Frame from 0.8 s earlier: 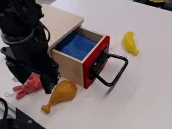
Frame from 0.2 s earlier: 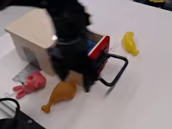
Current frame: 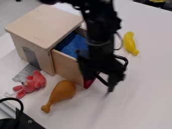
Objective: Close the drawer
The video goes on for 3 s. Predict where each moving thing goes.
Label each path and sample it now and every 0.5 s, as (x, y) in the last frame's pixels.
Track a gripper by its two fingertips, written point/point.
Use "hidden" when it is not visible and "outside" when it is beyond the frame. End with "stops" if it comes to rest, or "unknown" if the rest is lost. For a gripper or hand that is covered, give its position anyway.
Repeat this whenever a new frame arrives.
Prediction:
wooden drawer with red front: (82, 57) (82, 57) (77, 54) (64, 49) (51, 44) stops
black robot gripper: (87, 80)/(110, 92) (105, 75)/(127, 85) (111, 70)/(129, 79) (97, 68)/(109, 73) (84, 66)/(89, 68) (73, 66)/(84, 69) (67, 66)/(81, 70)

